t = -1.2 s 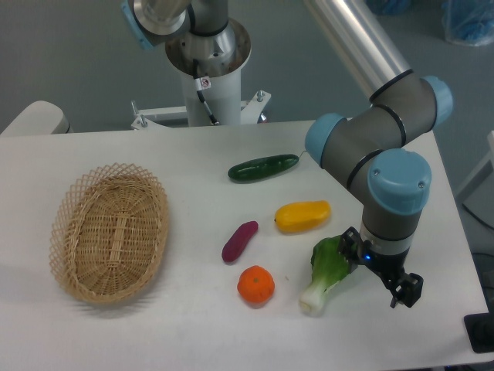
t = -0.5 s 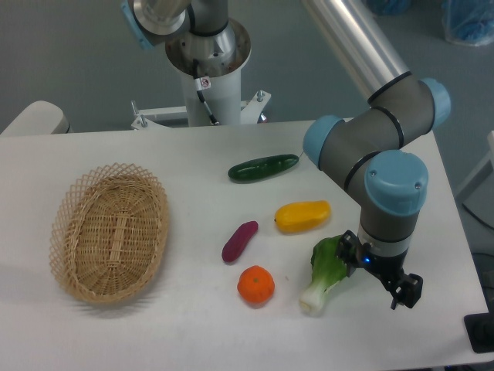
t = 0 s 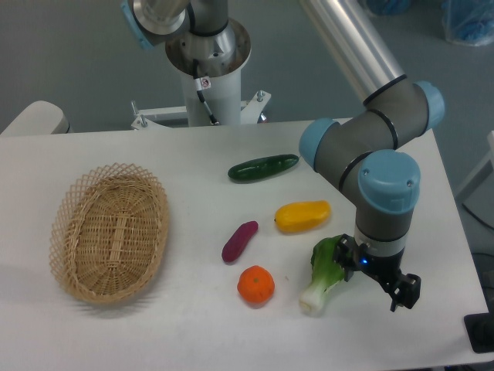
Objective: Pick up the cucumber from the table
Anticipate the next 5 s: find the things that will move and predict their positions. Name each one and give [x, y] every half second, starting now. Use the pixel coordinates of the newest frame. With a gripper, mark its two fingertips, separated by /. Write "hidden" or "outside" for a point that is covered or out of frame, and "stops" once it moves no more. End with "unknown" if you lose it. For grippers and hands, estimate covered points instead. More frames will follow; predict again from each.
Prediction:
gripper: [395, 305]/[352, 278] [366, 295]/[326, 267] [327, 242]/[299, 211] [318, 237]/[293, 205] [318, 238]/[293, 206] [315, 232]/[292, 200] [317, 232]/[293, 200] [310, 216]/[289, 185] [294, 188]/[277, 158] [282, 180]/[264, 150] [275, 175]/[263, 158]

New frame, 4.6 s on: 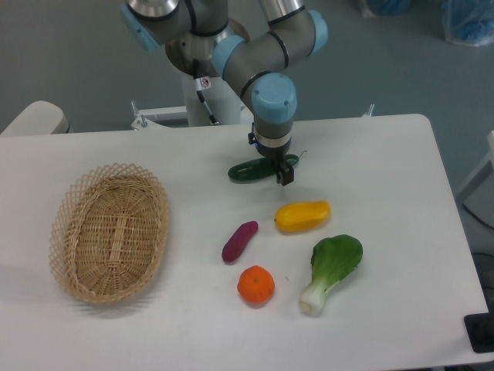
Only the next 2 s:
dark green cucumber: [263, 168] [262, 170] [278, 178] [298, 195] [327, 232]
gripper: [281, 180]/[263, 151] [273, 174]/[263, 161] [276, 173]/[273, 168] [308, 187]/[304, 182] [343, 239]/[340, 236]

